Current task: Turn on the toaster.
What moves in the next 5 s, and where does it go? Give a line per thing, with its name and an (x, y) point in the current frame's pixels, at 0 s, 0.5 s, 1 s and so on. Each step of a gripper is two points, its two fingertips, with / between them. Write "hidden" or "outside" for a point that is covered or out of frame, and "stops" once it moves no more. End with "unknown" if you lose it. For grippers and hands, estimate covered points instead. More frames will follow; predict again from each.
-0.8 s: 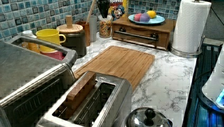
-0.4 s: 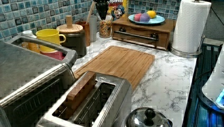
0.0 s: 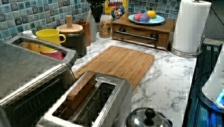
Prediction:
brown wooden block: (81, 94) (81, 94) (81, 94) (81, 94) (81, 94) (81, 94) (81, 96) (81, 99) (79, 103) (78, 106) (78, 106)
black robot gripper: (97, 22)/(98, 21) (93, 33)/(94, 32) (93, 42)/(94, 41) (100, 49)/(101, 47) (106, 57)/(107, 55) (110, 66)/(111, 64) (113, 74)/(114, 72) (115, 80)/(116, 79) (114, 85)/(115, 83) (113, 89)/(114, 87) (113, 89)/(114, 87)

